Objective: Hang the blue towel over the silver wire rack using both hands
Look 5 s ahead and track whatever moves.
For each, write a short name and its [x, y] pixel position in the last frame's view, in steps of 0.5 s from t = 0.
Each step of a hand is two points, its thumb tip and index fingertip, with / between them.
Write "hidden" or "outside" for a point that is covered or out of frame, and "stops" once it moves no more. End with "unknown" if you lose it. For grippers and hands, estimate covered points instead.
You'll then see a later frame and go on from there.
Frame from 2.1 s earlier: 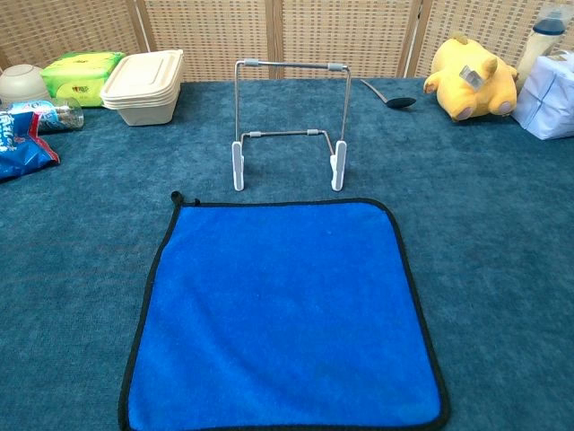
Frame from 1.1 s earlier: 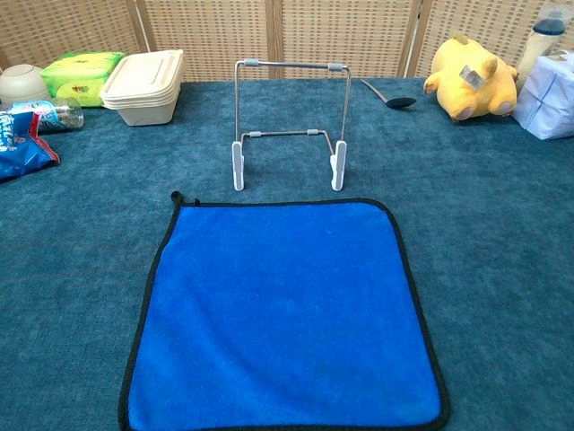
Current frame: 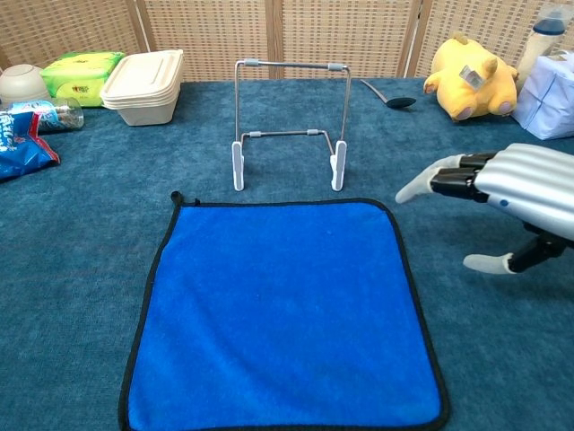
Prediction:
blue towel with black trim: [283, 316] [283, 316] [283, 316] [283, 316] [282, 316] [278, 316] [274, 316] [275, 316] [279, 316] [278, 316] [271, 316]
right robot hand: [465, 261]/[398, 199] [442, 279]/[369, 212] [423, 282]/[349, 218] [411, 280]/[336, 218] [399, 279]/[320, 218] [373, 282]/[297, 226] [356, 281]/[279, 222] [355, 273]/[277, 213] [393, 281]/[315, 223] [381, 284]/[299, 230] [356, 274]/[285, 233]

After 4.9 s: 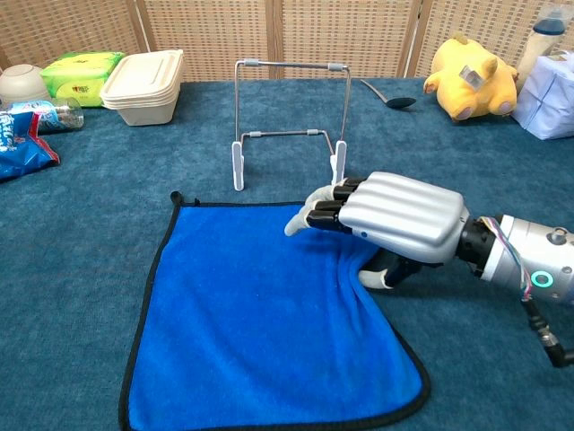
blue towel with black trim: [273, 316] [266, 316] [260, 315] stops
left robot hand: outside outside outside outside [0, 268]/[8, 212] [56, 284]/[100, 233] [100, 289]/[144, 239] [121, 295]/[168, 247] [136, 295]/[180, 247] [143, 295]/[188, 249] [154, 295]/[197, 248]
right robot hand: [360, 276]/[288, 233] [339, 269]/[274, 233] [325, 260]/[299, 258] [325, 260]/[304, 262] [318, 258]/[297, 261] [323, 257]/[301, 260] [330, 254]/[309, 256] [333, 251]/[311, 254] [336, 248]/[316, 251] [339, 246]/[319, 248] [343, 242]/[321, 244]

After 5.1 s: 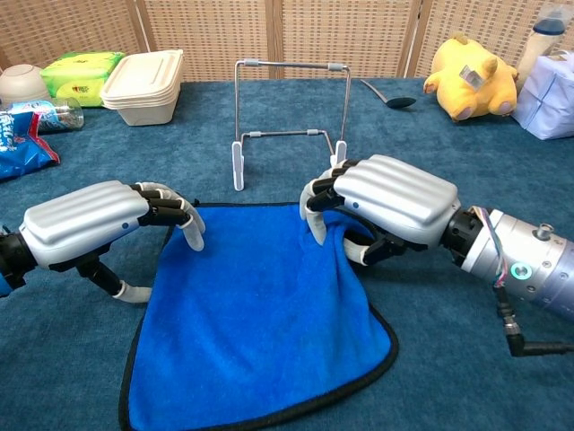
blue towel with black trim: [260, 311] [262, 308] [264, 306] [267, 305] [269, 304] [268, 302] [265, 262] [262, 135] [263, 58] [269, 13] [283, 13]
left robot hand: [157, 295]/[198, 248] [171, 292]/[209, 251] [176, 281]/[213, 248] [177, 260]/[208, 248] [189, 260]/[206, 260] [178, 249]/[190, 251] [153, 208]/[172, 209] [132, 80]/[153, 82] outside outside outside
right robot hand: [343, 241]/[321, 242] [346, 234]/[325, 236] [347, 230]/[326, 232] [347, 226]/[325, 228] [349, 224]/[326, 225] [341, 226]/[317, 227] [342, 173]/[312, 168] [354, 51]/[323, 47] outside outside outside

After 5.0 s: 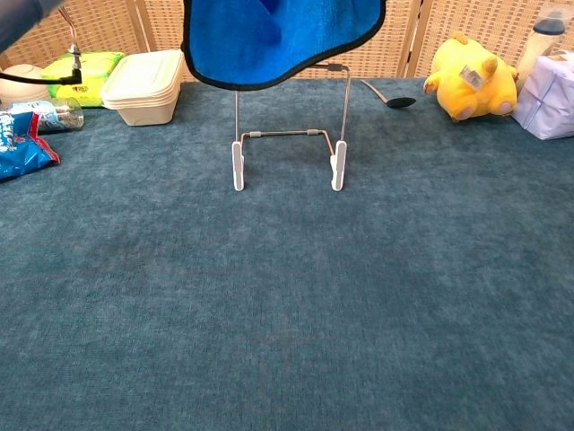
blue towel with black trim: [283, 13] [291, 32] [289, 48] [287, 56] [289, 63] [290, 70] [291, 78] [291, 91] [285, 102] [278, 112] [283, 117]
left robot hand: outside [205, 0]/[215, 0] [199, 1]/[210, 0] [196, 3]/[206, 0] [196, 7]/[204, 2] [192, 10]/[200, 6] [191, 18]/[199, 14] [190, 34]/[205, 20] [181, 46]/[183, 11] [172, 68]/[178, 6] [167, 92]/[185, 13]
right robot hand: outside outside outside outside [365, 6]/[345, 3] [373, 20]/[354, 11] [374, 30]/[355, 20] [381, 51]/[351, 21] [385, 64]/[351, 8] [387, 71]/[356, 0] [392, 74]/[364, 0]

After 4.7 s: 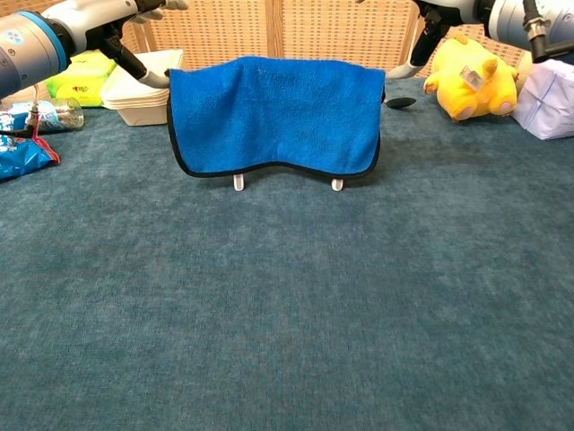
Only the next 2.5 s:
left robot hand: [170, 82]/[187, 6] [165, 99]/[185, 17] [145, 72]/[152, 0] outside outside outside
right robot hand: [387, 75]/[358, 0] [395, 73]/[368, 0] [413, 65]/[386, 0] outside outside outside

